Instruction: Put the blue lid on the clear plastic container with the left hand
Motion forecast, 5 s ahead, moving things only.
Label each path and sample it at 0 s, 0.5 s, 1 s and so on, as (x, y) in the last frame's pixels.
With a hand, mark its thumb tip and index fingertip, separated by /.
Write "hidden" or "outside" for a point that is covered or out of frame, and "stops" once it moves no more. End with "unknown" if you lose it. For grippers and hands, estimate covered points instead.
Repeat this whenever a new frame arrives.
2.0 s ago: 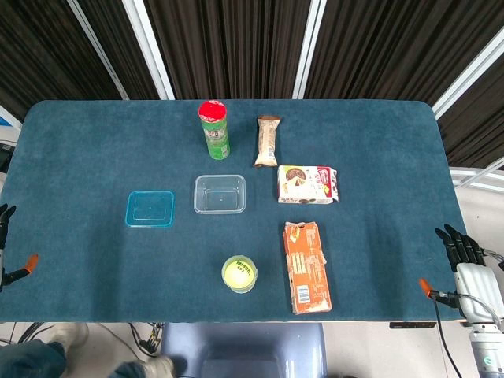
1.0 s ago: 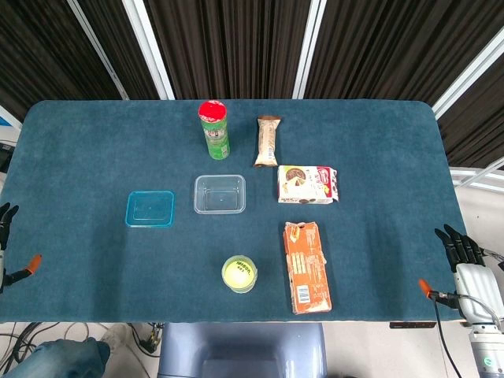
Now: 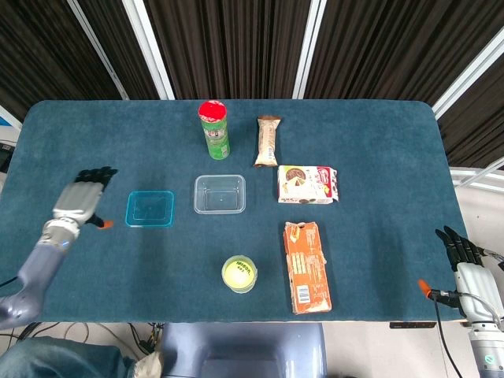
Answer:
blue translucent lid: (150, 209) (150, 209) (150, 209) (150, 209) (150, 209) (150, 209) (150, 209) (150, 209) (148, 209) (146, 203) (158, 182)
left robot hand: (112, 224)/(117, 170) (134, 227)/(144, 178) (143, 229)/(153, 182) (147, 230)/(158, 185) (148, 230)/(160, 185) (149, 230)/(161, 185) (149, 231)/(161, 185) (149, 231)/(161, 185) (148, 231)/(158, 185) (145, 225)/(157, 177) (156, 206)/(168, 155)

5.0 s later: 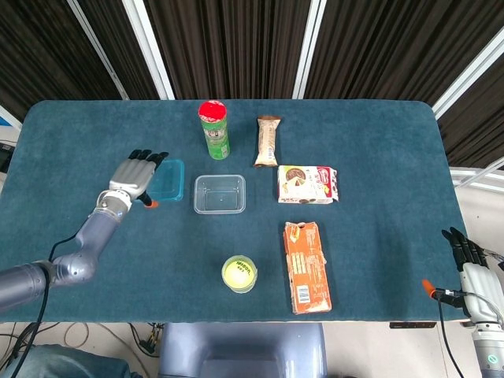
blue translucent lid: (158, 180) (193, 178) (212, 188) (218, 190) stops
left robot hand: (157, 205)/(169, 154) (191, 203)/(203, 151) (210, 210)/(221, 161) (215, 213)/(226, 164) stops

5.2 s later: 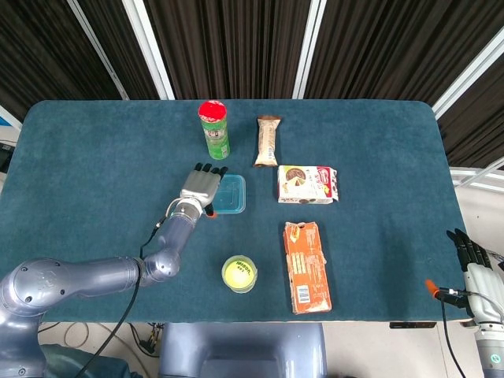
left robot hand: (215, 217)/(228, 168) (217, 217)/(229, 167) (218, 217)/(231, 167) (220, 216)/(231, 168) (220, 216)/(230, 168) (220, 216)/(229, 168) (217, 215)/(229, 166) (215, 215)/(228, 167) (209, 210)/(224, 163) (203, 195)/(212, 171) (199, 184)/(202, 177)

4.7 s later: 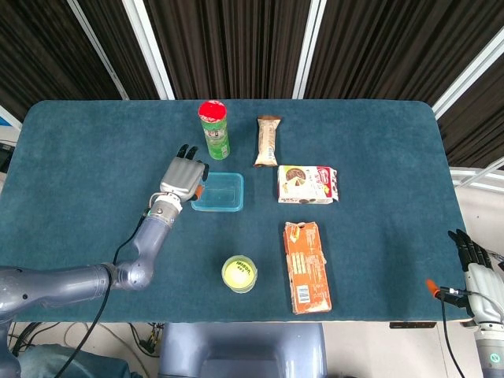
left robot hand: (202, 187)/(206, 178) (197, 183)/(200, 177) (194, 178)/(196, 174) (200, 177)/(201, 173) (205, 180)/(206, 175) (205, 182)/(207, 177) (206, 183)/(207, 178) (207, 184)/(209, 179) (215, 187)/(218, 183) (206, 198)/(208, 194) (204, 204)/(206, 200)

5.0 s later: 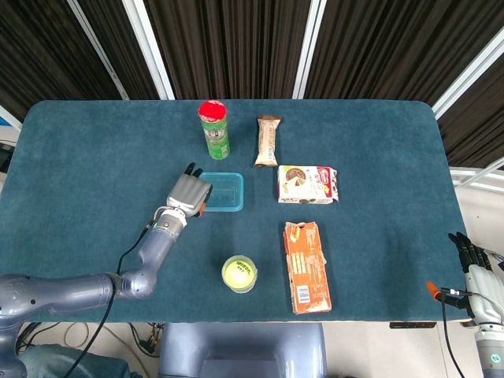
left robot hand: (204, 204)/(206, 200) (203, 206)/(206, 202) (206, 203)/(208, 199) (231, 199)/(233, 196) (239, 204)/(241, 201) (235, 204)/(237, 200) (232, 205)/(235, 202) (233, 208)/(235, 204) stops

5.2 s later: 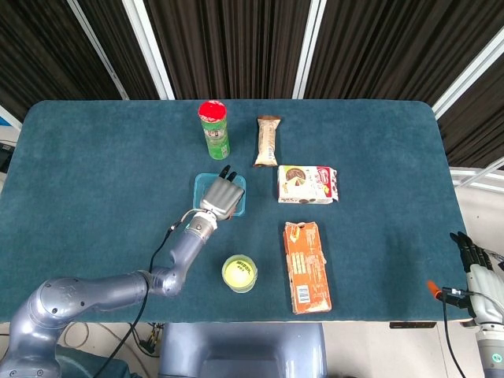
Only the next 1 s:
left robot hand: (234, 209)/(236, 206) (231, 199)/(237, 187) (180, 199)/(186, 172)

